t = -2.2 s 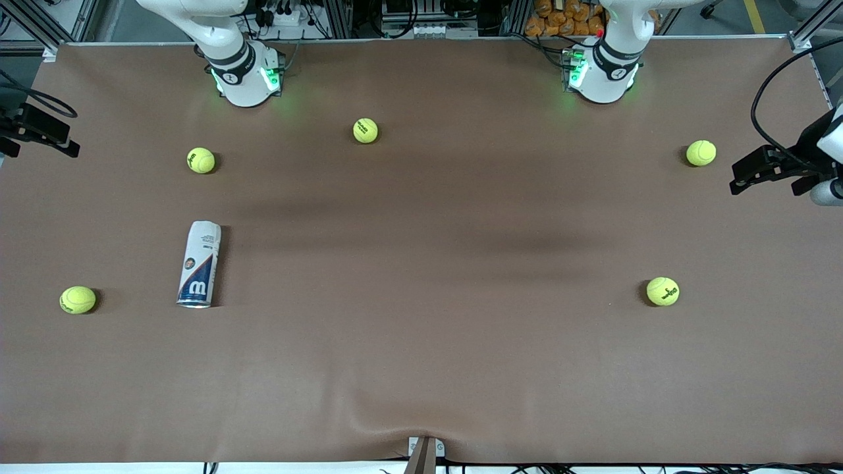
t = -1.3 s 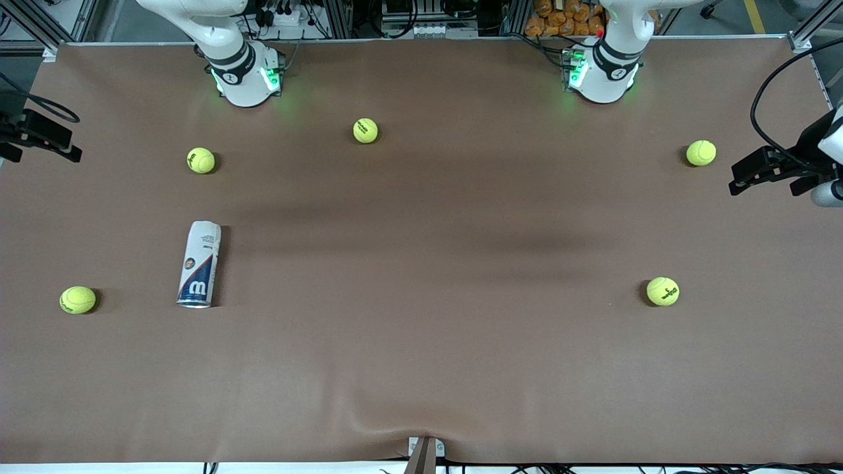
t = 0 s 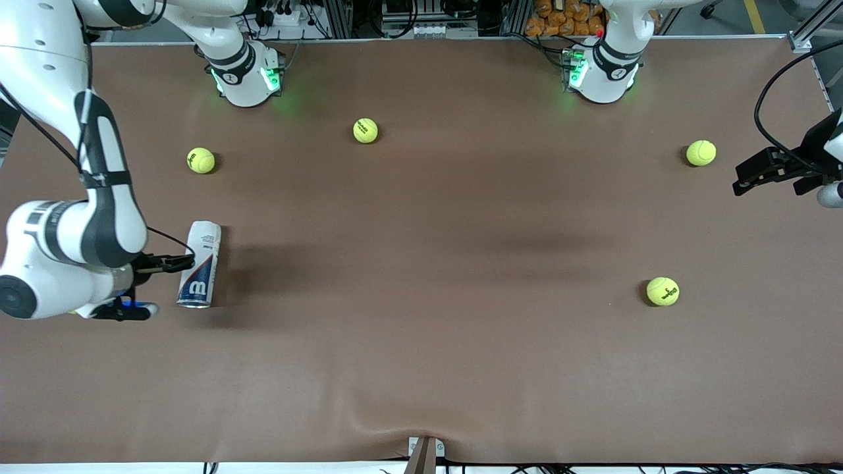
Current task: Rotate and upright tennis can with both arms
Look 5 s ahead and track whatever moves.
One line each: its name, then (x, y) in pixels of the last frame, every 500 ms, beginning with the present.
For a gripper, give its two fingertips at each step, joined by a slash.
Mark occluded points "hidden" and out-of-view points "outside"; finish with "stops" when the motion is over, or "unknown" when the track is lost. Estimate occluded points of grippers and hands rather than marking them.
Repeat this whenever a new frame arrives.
white and blue tennis ball can: (199, 265) (199, 265) (200, 264) (200, 264) (197, 267) (201, 274) (236, 277) (271, 279) (325, 265) (395, 230) (411, 222)
robot's right gripper: (151, 256)/(188, 257) (166, 268)/(201, 265) (177, 267)/(210, 264) (184, 262)/(215, 259) (188, 265)/(211, 263) (186, 279)/(209, 273) (232, 293)/(254, 279) (268, 294)/(283, 272) (313, 281)/(321, 256) (388, 243)/(391, 214) (409, 240)/(409, 213)

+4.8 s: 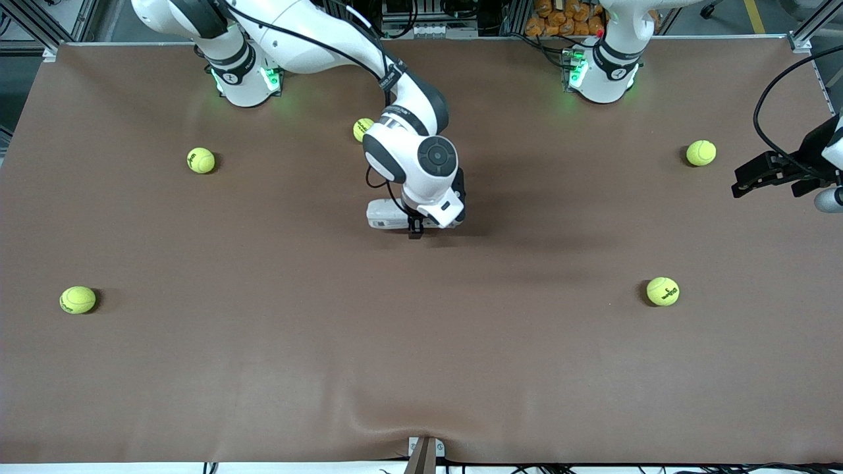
white and blue tennis ball can: (412, 215) (409, 231) (410, 232) (412, 233) (412, 230) stops
robot's left gripper: (736, 193)/(792, 192) (732, 195)/(787, 193) (730, 196)/(784, 195) (726, 198)/(780, 197) (723, 196)/(776, 195) (712, 196)/(760, 195) (684, 206)/(724, 207) (629, 221)/(657, 222) (582, 220)/(604, 223) (553, 229)/(564, 234) (510, 233)/(521, 237)
robot's right gripper: (410, 230)/(410, 203) (406, 246)/(405, 220) (406, 248)/(405, 217) (407, 248)/(406, 216) (409, 244)/(410, 211) (344, 266)/(358, 230) (233, 270)/(260, 236) (130, 229)/(164, 201) (85, 161)/(130, 146) (52, 153)/(102, 142) (42, 148)/(96, 139)

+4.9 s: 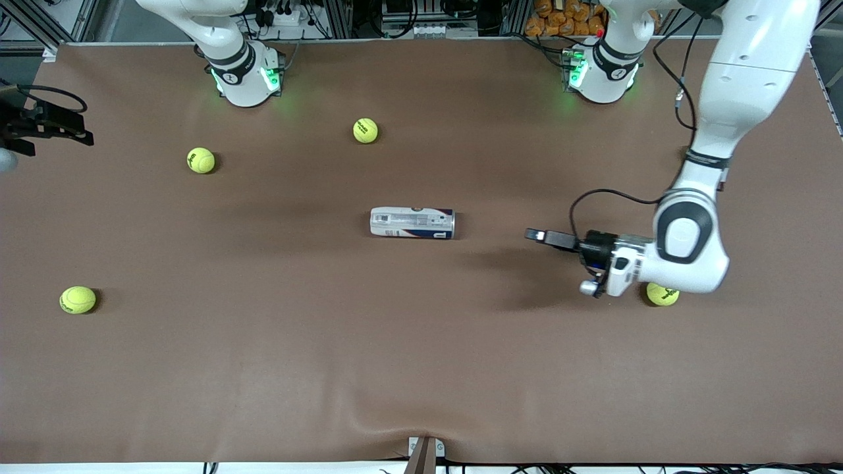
white and blue tennis ball can: (412, 224) (412, 224) (412, 224) (412, 224) (412, 224) (410, 224) (411, 225) (417, 224) (416, 221) (428, 224) (436, 221)
robot's left gripper: (525, 234)/(535, 237) (483, 230)/(494, 233) (453, 221)/(465, 223) (450, 220)/(460, 223) (439, 224)/(448, 227) (437, 226)/(437, 226) (432, 229)/(433, 229) (429, 227)/(430, 227) (415, 222)/(417, 222) (427, 220)/(429, 220) (426, 216)/(428, 215)
robot's right gripper: (37, 149)/(91, 139) (44, 149)/(99, 147) (35, 158)/(89, 165) (40, 160)/(92, 172) (21, 147)/(72, 162) (31, 145)/(82, 159) (32, 147)/(85, 157) (27, 150)/(83, 155) (21, 156)/(77, 162) stops

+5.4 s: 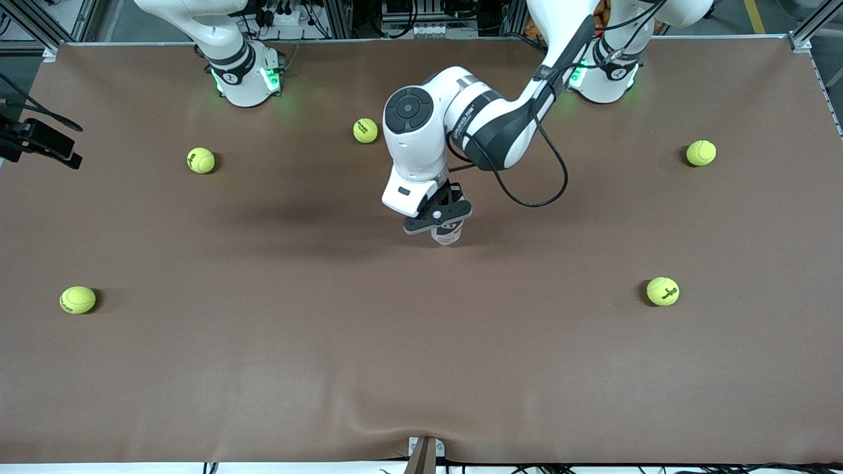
robot's left gripper: (432, 215)/(434, 214) (418, 213)/(419, 212) (419, 215)/(421, 214) (412, 218)/(428, 213) (396, 218)/(434, 208) (404, 208)/(445, 195) (453, 207)/(501, 195) (544, 215)/(596, 204) (645, 229)/(701, 220) (707, 229)/(763, 224) (700, 209)/(756, 205)

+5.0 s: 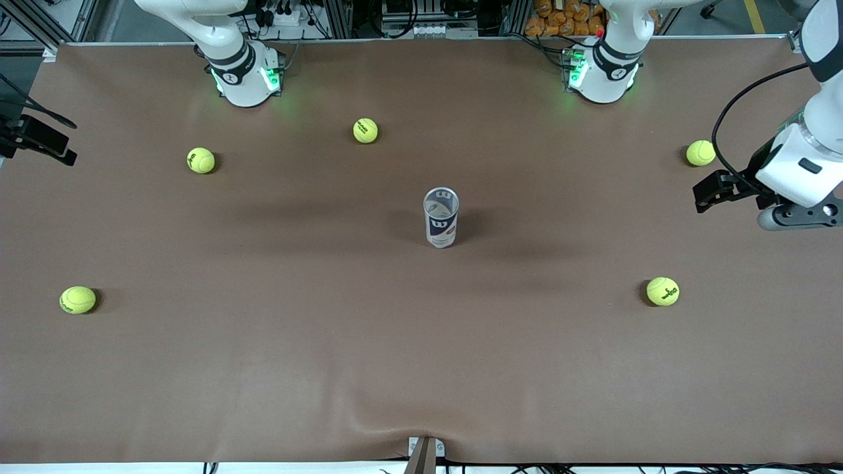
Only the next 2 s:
robot's left gripper: (699, 209)/(756, 205) (714, 195)/(773, 191) (711, 192)/(768, 188) (718, 192)/(776, 189) (746, 193)/(804, 188)

